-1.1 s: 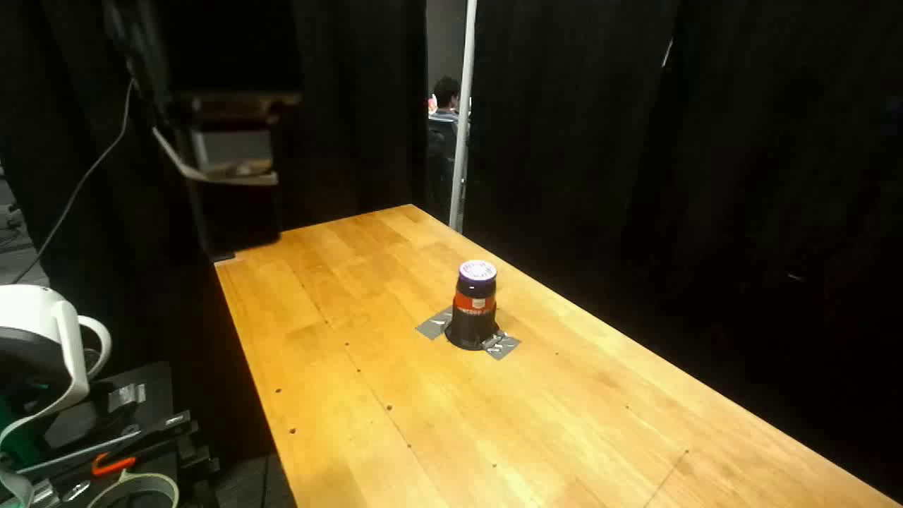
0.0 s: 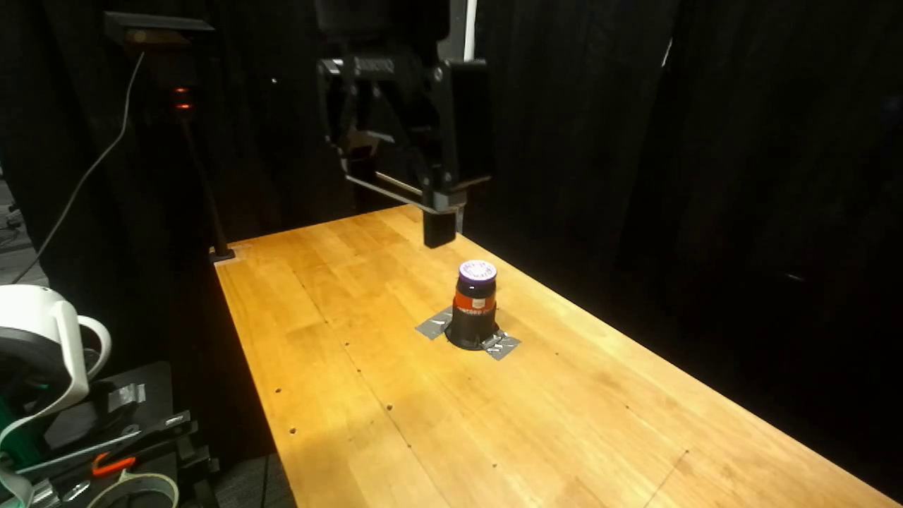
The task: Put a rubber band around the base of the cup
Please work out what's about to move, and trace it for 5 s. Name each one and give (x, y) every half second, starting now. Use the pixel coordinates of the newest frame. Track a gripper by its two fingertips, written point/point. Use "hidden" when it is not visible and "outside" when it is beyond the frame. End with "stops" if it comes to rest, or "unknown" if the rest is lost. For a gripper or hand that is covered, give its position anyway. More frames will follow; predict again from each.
rubber band: (415, 188) (461, 208) (495, 230) (499, 240) (491, 245) (488, 263) (482, 275) (476, 282) (468, 285) stops
gripper: (440, 246)/(369, 210) (485, 245)/(428, 219) (519, 260)/(470, 238) (520, 267)/(479, 245) (508, 266)/(472, 246) (506, 289)/(471, 269) (499, 298)/(461, 280) (495, 300)/(456, 283) (488, 303)/(448, 287) (481, 315)/(441, 297) (474, 310)/(452, 299)

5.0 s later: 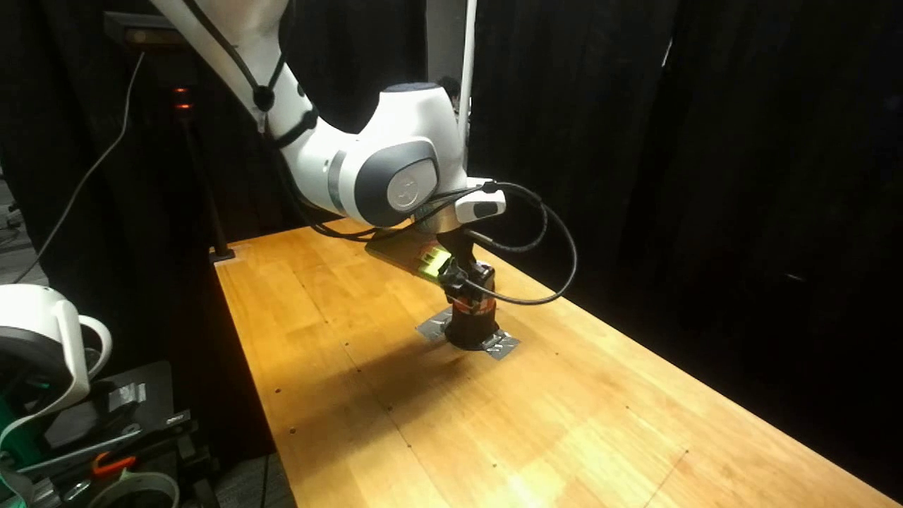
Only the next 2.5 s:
rubber band: (464, 288) (454, 275) (433, 268) (403, 263) (410, 307) (416, 343)
gripper: (474, 310)/(452, 299) (464, 301)/(456, 298) (460, 290)/(451, 286) (433, 269)/(424, 265) (444, 305)/(432, 298) (465, 416)/(422, 385)

